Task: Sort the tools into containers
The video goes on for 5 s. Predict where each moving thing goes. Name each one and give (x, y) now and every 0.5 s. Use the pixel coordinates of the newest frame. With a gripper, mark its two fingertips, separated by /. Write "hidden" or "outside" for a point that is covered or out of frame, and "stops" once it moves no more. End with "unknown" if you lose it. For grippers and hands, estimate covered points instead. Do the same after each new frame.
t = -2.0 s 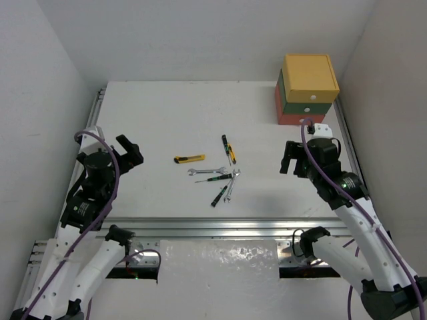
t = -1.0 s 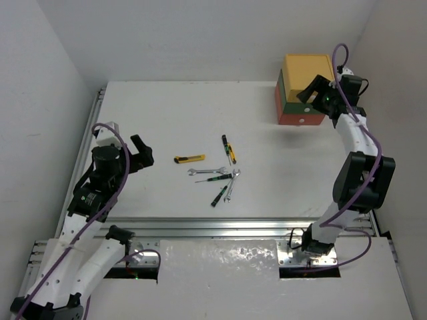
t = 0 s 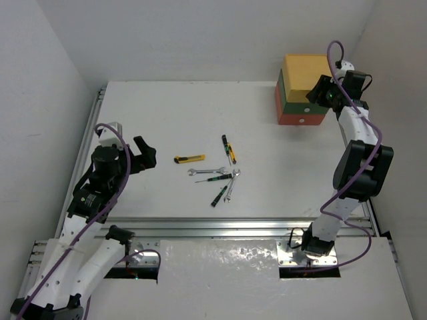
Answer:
robot's right gripper: (308, 95)/(317, 97) (305, 96)/(317, 97) (303, 105)/(313, 106) (307, 95)/(315, 95) (307, 97)/(317, 96) (308, 98)/(313, 97) (309, 95)/(312, 95) (309, 99)/(312, 99) (308, 113)/(312, 113) (278, 120)/(299, 121) (233, 156)/(254, 152)

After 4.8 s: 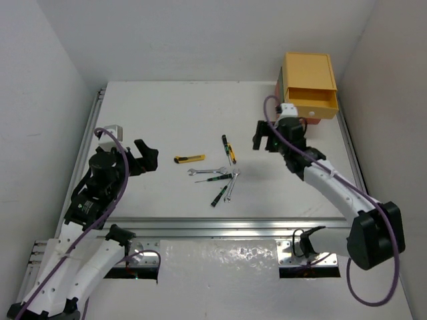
small yellow utility knife: (232, 153) (232, 153) (232, 153) (231, 153) (234, 155) (255, 135) (297, 96) (314, 89) hidden hidden hidden
robot's left gripper: (132, 155)/(156, 151) (128, 156)/(152, 150) (128, 156)/(153, 150) (129, 156)/(154, 150) (129, 156)/(153, 150) (130, 156)/(154, 150) (130, 156)/(154, 151) (130, 156)/(154, 151) (131, 156)/(155, 151) (157, 162)/(178, 152) (171, 167)/(184, 152)
robot's right gripper: (254, 139)/(277, 139) (220, 144)/(231, 142) (229, 151)/(234, 150) (232, 154)/(235, 153) (232, 155)/(232, 155) (246, 142)/(246, 142) (308, 85)/(308, 85) (313, 92)/(313, 92) (309, 80)/(317, 95) (256, 111)/(279, 115) (259, 169)/(281, 168)

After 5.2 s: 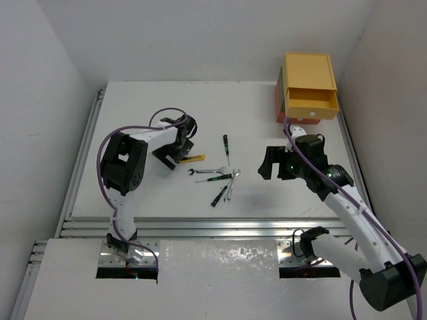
large yellow utility knife: (189, 159) (193, 159) (199, 154) (202, 151) (216, 163) (222, 166) (239, 147) (293, 102) (308, 100) (302, 99) (301, 99)
robot's left gripper: (173, 168)/(184, 154) (179, 161)/(182, 157) (185, 154)/(188, 150) (185, 146)/(188, 142) (202, 157)/(206, 154) (206, 156)/(210, 154) (173, 145)/(192, 132) (129, 153)/(151, 140) (118, 163)/(144, 152) (117, 168)/(143, 157) (116, 168)/(142, 158)
robot's right gripper: (259, 170)/(281, 169) (256, 176)/(277, 174) (255, 181)/(275, 178) (242, 178)/(257, 174) (218, 162)/(231, 157) (217, 173)/(219, 172) (233, 153)/(234, 153) (298, 97)/(299, 97) (311, 98)/(313, 102) (309, 78)/(314, 85) (311, 122)/(311, 122)

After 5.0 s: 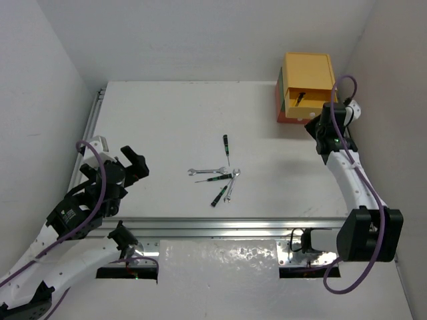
yellow drawer: (312, 104) (311, 103) (311, 96) (311, 94) stops
robot's left gripper: (117, 168)/(142, 158) (124, 167)/(150, 159) (126, 166)/(151, 159) (128, 165)/(153, 159) (126, 165)/(151, 159) (126, 165)/(151, 159) (128, 165)/(153, 159) (129, 165)/(154, 159) (129, 165)/(155, 160) (127, 165)/(152, 160) (126, 165)/(151, 159)
robot's right gripper: (311, 123)/(311, 123) (308, 111)/(308, 111) (307, 98)/(307, 98) (305, 97)/(305, 97) (299, 116)/(305, 119) (297, 116)/(305, 117) (300, 110)/(309, 111) (303, 105)/(306, 105) (303, 113)/(306, 113) (295, 120)/(316, 123) (242, 142)/(259, 139)

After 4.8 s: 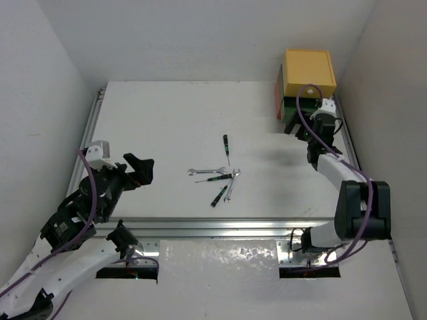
black and green screwdriver: (227, 149) (227, 149) (227, 149) (227, 143) (275, 116) (309, 107) hidden hidden hidden hidden hidden
robot's right gripper: (286, 123)/(306, 128) (218, 143)/(232, 136) (221, 153)/(230, 149) (228, 144)/(228, 144) (279, 110)/(279, 110) (309, 108)/(309, 108) (310, 103)/(311, 110) (279, 90)/(289, 101) (213, 163)/(218, 154) (219, 180)/(220, 175) (220, 177)/(221, 174)

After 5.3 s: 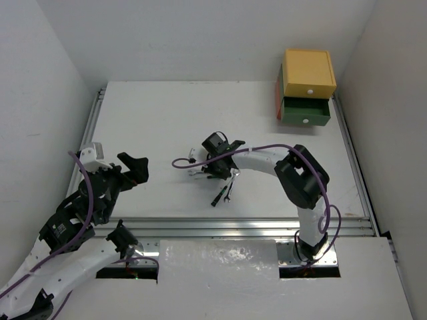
black and green screwdriver: (214, 177) (214, 175) hidden (288, 109) (298, 103) hidden hidden hidden hidden hidden hidden
robot's right gripper: (220, 177)/(221, 174) (219, 178)/(220, 177) (225, 149)/(226, 148) (283, 108)/(284, 110) (303, 103)/(303, 105) (300, 86)/(301, 101) (204, 140)/(226, 137) (211, 192)/(230, 189) (211, 191)/(225, 191) (215, 194)/(225, 194) (215, 192)/(217, 192)

